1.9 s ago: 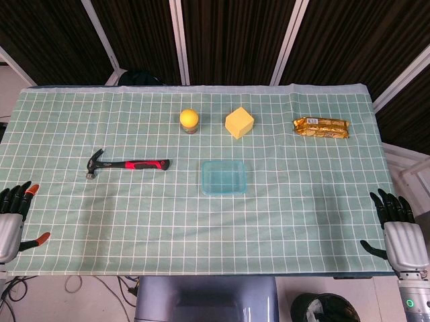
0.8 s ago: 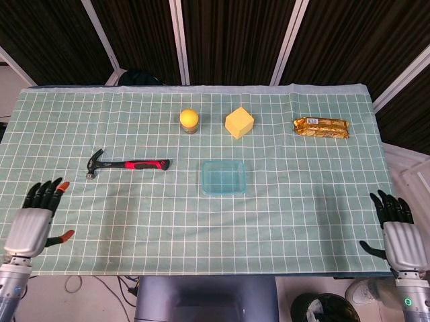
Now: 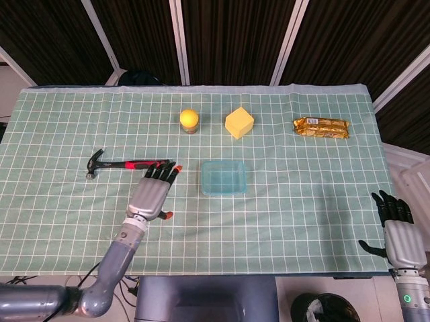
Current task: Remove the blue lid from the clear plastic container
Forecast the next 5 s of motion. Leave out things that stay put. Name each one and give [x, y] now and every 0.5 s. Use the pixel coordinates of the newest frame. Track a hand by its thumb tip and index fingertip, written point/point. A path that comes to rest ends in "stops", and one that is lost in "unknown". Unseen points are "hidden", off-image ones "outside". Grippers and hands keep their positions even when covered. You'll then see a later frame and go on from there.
blue lid: [224, 177] [224, 177] [224, 177] [224, 177] [224, 177] [222, 186] [211, 194] [204, 199] [205, 201] [208, 204] [207, 207]
clear plastic container: [224, 178] [224, 178] [224, 178] [224, 178] [224, 178] [222, 187] [211, 195] [204, 200] [205, 201] [208, 205] [207, 207]
left robot hand: [172, 213]/[181, 166] [202, 204]/[210, 158] [216, 203]/[221, 159] [228, 201]/[230, 158] [230, 198]/[231, 158] [224, 206]/[231, 165] [209, 213]/[223, 173] [198, 218]/[217, 180] [199, 219]/[220, 182] [202, 221]/[222, 184] [200, 225]/[221, 188]
right robot hand: [359, 241]/[372, 193] [359, 240]/[374, 193] [359, 241]/[374, 193] [360, 241]/[375, 194] [360, 241]/[374, 194] [358, 241]/[374, 194] [339, 237]/[348, 189] [297, 231]/[297, 183] [245, 229]/[239, 183] [228, 231]/[224, 186] [224, 230]/[223, 184]

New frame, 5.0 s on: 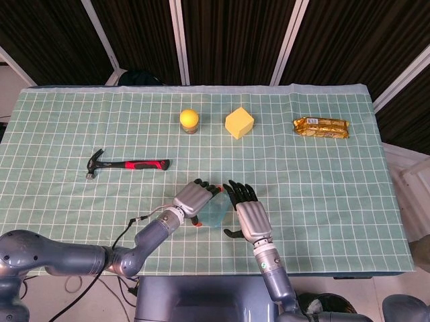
right robot hand: [224, 230]/[223, 184] [221, 235]/[220, 189] [216, 233]/[216, 187] [213, 230]/[214, 184] [213, 229]/[217, 183] [215, 230]/[219, 184] [217, 230]/[222, 185] [217, 229]/[221, 184] [215, 229]/[220, 182] [214, 226]/[222, 179] [213, 224]/[222, 177]

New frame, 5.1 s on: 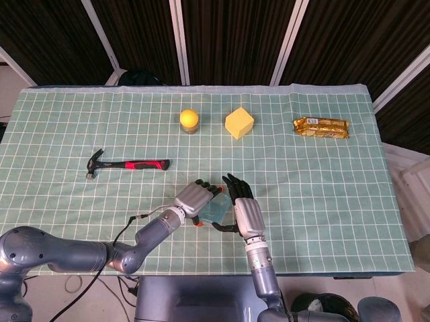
right robot hand: [212, 223]/[222, 176] [216, 225]/[226, 178] [216, 222]/[226, 176] [215, 225]/[221, 179] [213, 225]/[218, 179] [210, 223]/[215, 177] [210, 221]/[214, 174] [212, 220]/[217, 191] [214, 221]/[219, 205] [222, 213]/[222, 208] [225, 212]/[224, 207]

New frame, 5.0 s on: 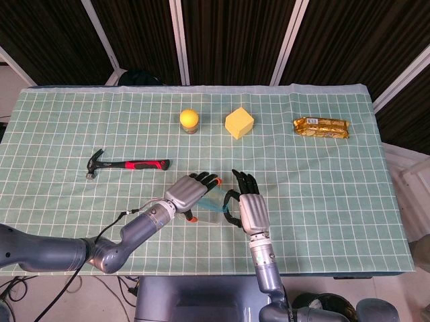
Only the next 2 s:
blue lid: [210, 196] [216, 181] [247, 165] [268, 179] [268, 179]
left robot hand: [196, 220]/[220, 180] [194, 211]/[218, 169] [181, 205]/[202, 161] [157, 207]/[174, 161] [120, 224]/[134, 177]
right robot hand: [225, 212]/[224, 207] [229, 196]/[230, 191] [259, 177]/[261, 165] [293, 188]/[297, 151] [321, 211]/[325, 171]

